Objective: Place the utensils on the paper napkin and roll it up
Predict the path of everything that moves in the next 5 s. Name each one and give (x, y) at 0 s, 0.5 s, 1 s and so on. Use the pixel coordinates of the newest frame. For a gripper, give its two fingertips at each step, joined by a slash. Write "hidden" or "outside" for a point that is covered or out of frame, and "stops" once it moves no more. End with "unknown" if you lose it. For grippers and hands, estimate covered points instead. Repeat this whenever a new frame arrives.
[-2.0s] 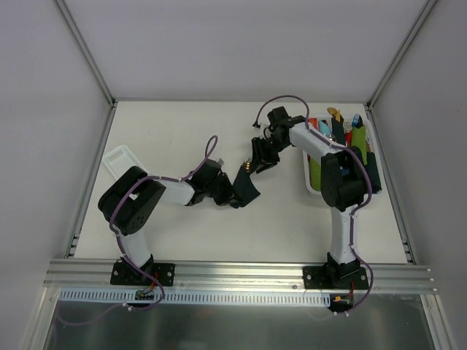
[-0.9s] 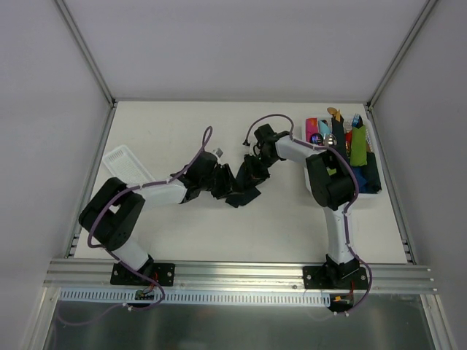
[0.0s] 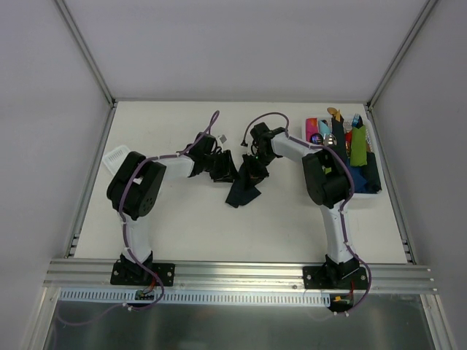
dark napkin roll with gold utensils: (243, 185) (243, 185) (244, 187) (242, 189) (241, 192) (240, 193) (240, 191) (241, 190) (242, 181) (245, 173) (241, 173)
robot's left gripper: (234, 180)/(241, 178) (240, 175)/(246, 173) (244, 180)/(246, 179) (240, 181)/(241, 181) (238, 183)/(239, 183) (238, 184)/(238, 184) (239, 181)/(239, 181) (239, 180)/(239, 180) (238, 170)/(241, 168) (233, 161)/(238, 160) (233, 169)/(238, 171)
robot's right gripper: (246, 190)/(246, 190) (246, 190)/(246, 190) (247, 191)/(247, 191) (251, 187)/(253, 188) (248, 179)/(258, 180) (243, 180)/(253, 183) (237, 183)/(246, 186) (238, 186)/(240, 187) (240, 178)/(240, 178) (241, 168)/(241, 168) (238, 170)/(238, 170)

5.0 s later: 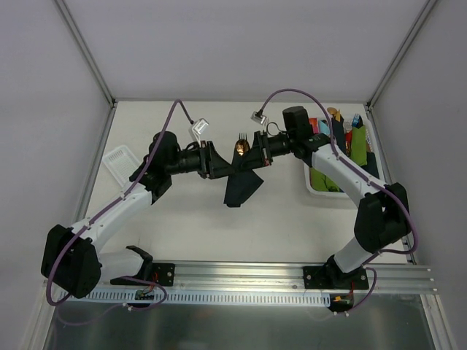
dark napkin roll with gold utensils: (242, 174) (241, 172) (240, 172) (237, 169) (226, 158) (217, 147) (217, 144) (217, 144) (217, 143) (218, 142) (220, 139)
robot's left gripper: (233, 168)/(238, 170) (236, 173)/(241, 175) (238, 174)/(240, 175) (236, 171)/(238, 172) (218, 155)/(220, 155) (214, 148)/(216, 147) (216, 144)/(217, 144) (215, 144)/(217, 143) (217, 143)/(219, 143) (218, 143)/(220, 142) (222, 141)/(223, 141)
robot's right gripper: (238, 169)/(238, 169) (237, 169)/(237, 169) (236, 168)/(236, 168) (234, 165)/(234, 165) (258, 131)/(261, 130) (234, 142)/(235, 141) (224, 148)/(229, 145) (219, 153)/(227, 148) (216, 156)/(224, 150) (216, 156)/(226, 148) (216, 157)/(221, 152)

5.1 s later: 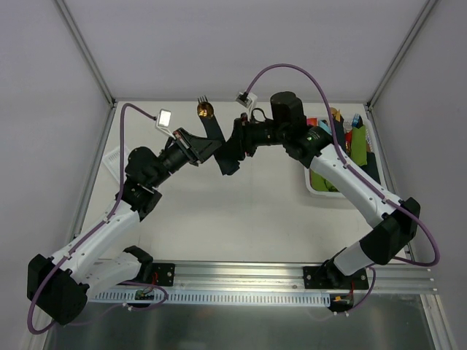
dark napkin roll with gold utensils: (220, 139) (221, 138) (224, 136) (227, 134) (222, 143) (221, 144) (221, 144) (223, 145) (225, 145) (232, 143) (279, 132)
robot's left gripper: (222, 140)/(223, 139) (224, 138)/(225, 138) (215, 136)/(221, 136) (206, 136)/(217, 136) (224, 136)/(231, 137) (228, 137)/(229, 137) (228, 139)/(228, 139) (231, 141)/(232, 141) (232, 140)/(233, 140) (228, 139)/(234, 139) (216, 140)/(229, 142)
robot's right gripper: (216, 156)/(220, 152) (218, 153)/(219, 153) (221, 153)/(221, 152) (224, 151)/(225, 151) (220, 160)/(221, 159) (221, 160)/(221, 159) (229, 154)/(232, 149) (224, 158)/(227, 154) (224, 157)/(224, 157) (231, 154)/(231, 154) (281, 142)/(281, 142)

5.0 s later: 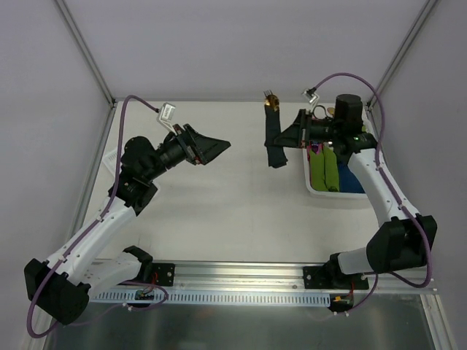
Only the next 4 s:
dark napkin roll with gold utensils: (274, 131) (339, 144) (350, 157) (347, 162) (345, 165) stops
robot's left gripper: (217, 140)/(229, 142) (215, 144)/(229, 146) (216, 148)/(230, 149) (216, 149)/(230, 150) (216, 149)/(230, 151) (214, 151)/(229, 152) (208, 155)/(224, 155) (188, 163)/(211, 161) (177, 184)/(201, 182)
robot's right gripper: (270, 143)/(271, 143) (335, 157)/(335, 157) (348, 167)/(348, 167) (344, 170)/(344, 170) (343, 174)/(343, 174) (343, 175)/(346, 178) (352, 171)/(363, 174) (332, 152)/(352, 149) (287, 192)/(305, 181)

